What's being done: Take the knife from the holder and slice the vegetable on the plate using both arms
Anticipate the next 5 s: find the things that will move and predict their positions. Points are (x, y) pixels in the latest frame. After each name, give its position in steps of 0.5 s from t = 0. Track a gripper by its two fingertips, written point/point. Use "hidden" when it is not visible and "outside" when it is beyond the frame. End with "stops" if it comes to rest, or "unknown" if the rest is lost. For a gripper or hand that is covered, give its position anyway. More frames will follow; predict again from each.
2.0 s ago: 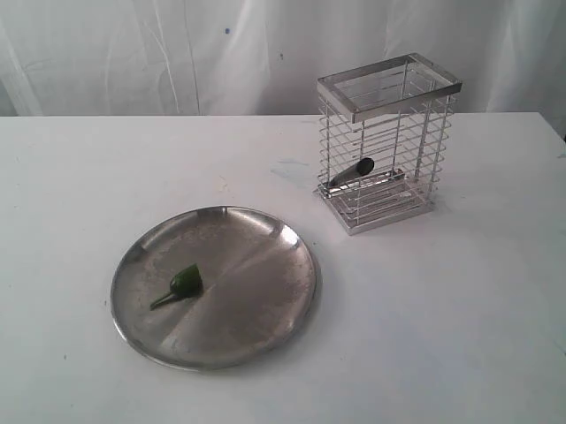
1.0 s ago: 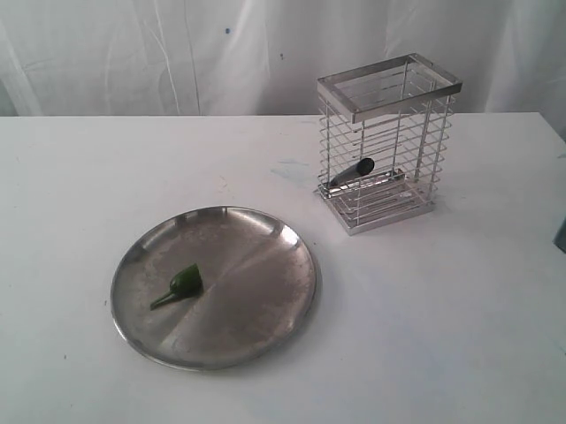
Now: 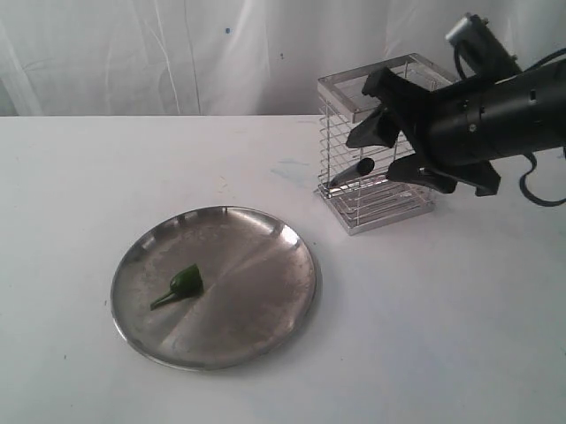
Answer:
black knife: (350, 173) (349, 174) (348, 174) (344, 176) (331, 180) (336, 182) (336, 182) (336, 182) (336, 181) (340, 173) (352, 140)
metal wire holder: (386, 144) (384, 144) (382, 143) (374, 143) (346, 141) (346, 141) (346, 141) (346, 141) (347, 141) (351, 141) (352, 139)
robot's right gripper: (347, 143)/(384, 174) (340, 158)/(376, 186) (327, 166)/(361, 190) (342, 165)/(356, 176) (341, 157)/(356, 163) (355, 135)/(358, 136) (359, 161)/(392, 166) (342, 177)/(372, 185) (339, 176)/(368, 183) (346, 165)/(360, 168) (366, 112)/(381, 113)

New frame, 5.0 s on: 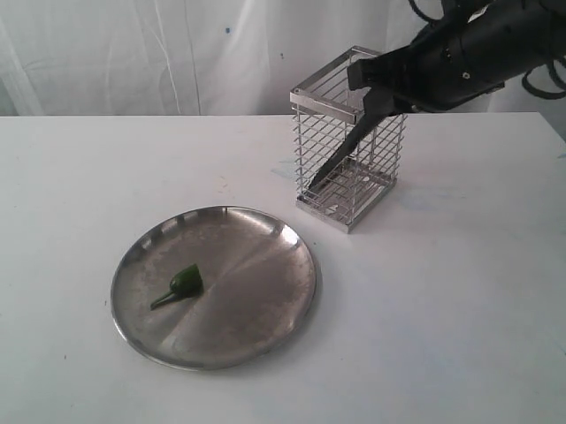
black knife: (352, 140) (383, 132) (424, 103) (398, 177) (371, 146) (314, 146) (301, 158) (284, 184) (284, 186) (292, 169) (299, 151)
robot's left gripper: outside outside outside outside outside (136, 271)/(142, 272) (251, 186)/(265, 187) (254, 187)/(267, 188) (262, 195)/(275, 197) (301, 198)/(314, 201) (323, 225)/(337, 230)
robot's right gripper: (366, 112)/(381, 113) (407, 75)/(424, 74) (508, 81)/(527, 81) (482, 165)/(497, 162) (473, 131)/(486, 130) (395, 124)/(408, 123) (354, 137)/(368, 136) (328, 232)/(342, 226) (320, 247)/(333, 241) (311, 226)/(324, 222) (309, 219)/(322, 216)

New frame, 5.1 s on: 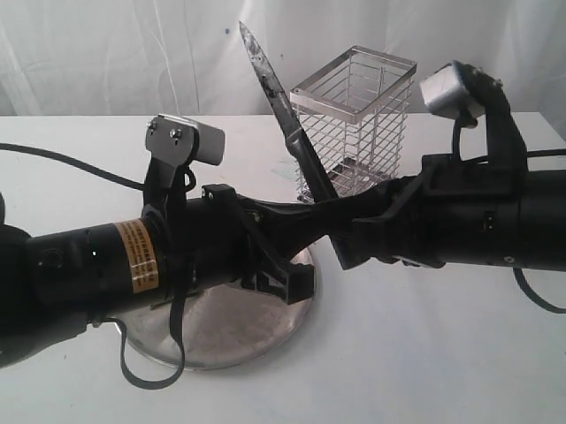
black knife: (301, 148) (312, 178) (279, 223) (246, 269) (213, 314) (215, 315) (216, 317) (220, 317) (230, 313) (228, 318) (225, 315)
robot's left gripper: (323, 226)/(337, 230) (229, 227)/(243, 234) (160, 207)/(202, 227) (126, 202)/(172, 222) (140, 217)/(184, 236) (144, 216)/(187, 235) (147, 225)/(190, 243) (149, 224)/(192, 242) (148, 224)/(191, 242) (164, 227)/(181, 234) (169, 222)/(172, 223)
robot's right gripper: (309, 219)/(322, 216) (323, 242)/(337, 239) (294, 337)/(308, 333) (247, 380)/(265, 376) (210, 357)/(227, 355) (212, 355)/(229, 354) (214, 367)/(230, 365) (214, 356)/(230, 351) (238, 353)/(253, 346) (237, 359)/(252, 352) (236, 360)/(251, 352)

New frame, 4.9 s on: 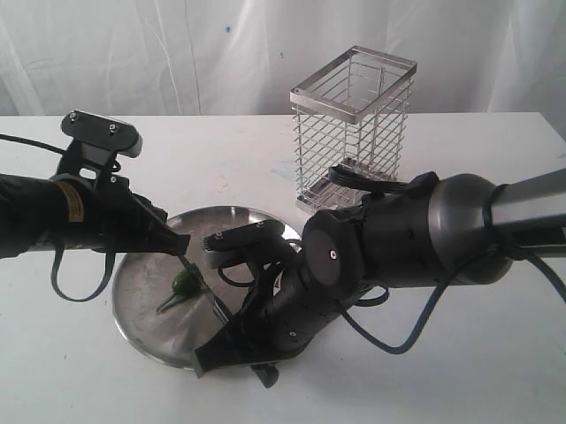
robot's left gripper: (165, 221)/(169, 222) (171, 226)/(174, 227) (171, 226)/(174, 227) (175, 222)/(178, 223) (182, 241)/(185, 241) (146, 201)/(148, 201) (186, 238)/(189, 238) (195, 253)/(197, 253) (192, 271)/(194, 271) (185, 239)/(187, 239) (189, 242)/(191, 242)

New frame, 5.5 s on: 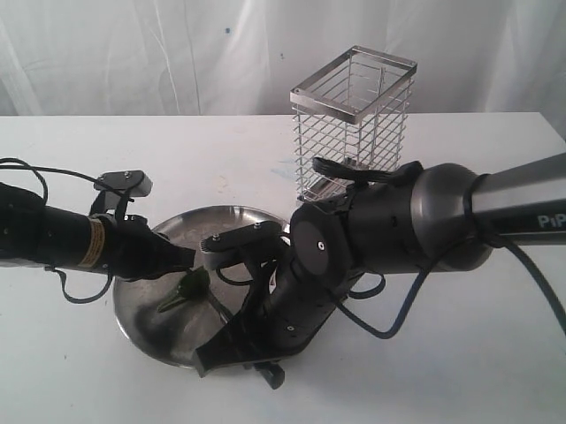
black knife: (230, 323) (232, 326) (233, 327) (235, 333) (233, 329) (238, 331) (242, 330) (245, 329) (255, 334) (262, 339) (264, 340)
green pepper piece: (188, 288) (188, 290) (190, 291) (191, 297) (190, 296) (191, 297) (194, 299) (198, 299) stops
robot's left gripper: (191, 268)/(193, 268) (184, 235)/(186, 235) (188, 267)/(192, 267) (192, 253)/(200, 252) (181, 255)/(189, 255) (177, 277)/(185, 277) (183, 283)/(206, 284) (189, 304)/(212, 307) (188, 306)/(212, 309) (189, 306)/(212, 309) (191, 305)/(217, 308)
robot's right gripper: (241, 365)/(256, 357) (244, 367)/(259, 359) (244, 369)/(259, 361) (248, 376)/(263, 367) (248, 371)/(263, 362) (247, 366)/(262, 357) (260, 372)/(275, 361) (261, 371)/(276, 360) (279, 378)/(293, 367) (290, 391)/(305, 379) (288, 388)/(302, 377)

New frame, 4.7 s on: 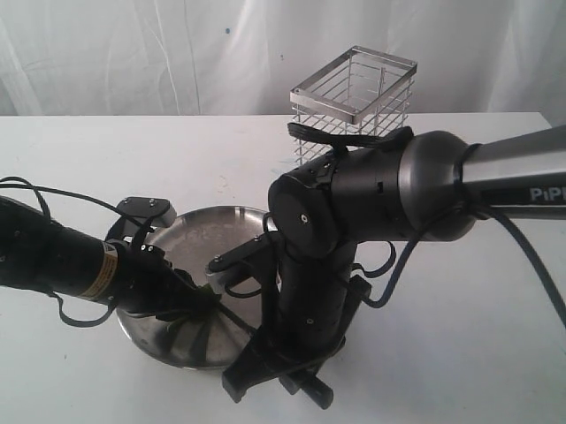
black knife: (264, 340) (264, 340) (264, 340) (264, 340) (264, 340) (264, 340) (264, 340) (264, 340) (264, 340) (269, 342) (289, 356)
robot's left gripper: (189, 306)/(212, 309) (189, 300)/(221, 303) (180, 272)/(213, 277) (160, 260)/(191, 265) (175, 265)/(203, 268) (183, 271)/(210, 275) (182, 267)/(211, 272) (180, 270)/(211, 275) (170, 270)/(202, 276) (168, 290)/(202, 300) (168, 286)/(201, 296)
robot's right gripper: (290, 391)/(304, 379) (288, 387)/(302, 375) (287, 386)/(301, 374) (287, 386)/(301, 374) (287, 386)/(301, 374) (287, 386)/(301, 374) (287, 386)/(301, 374) (287, 386)/(301, 374) (287, 386)/(302, 374) (294, 393)/(308, 381) (321, 414)/(335, 401)

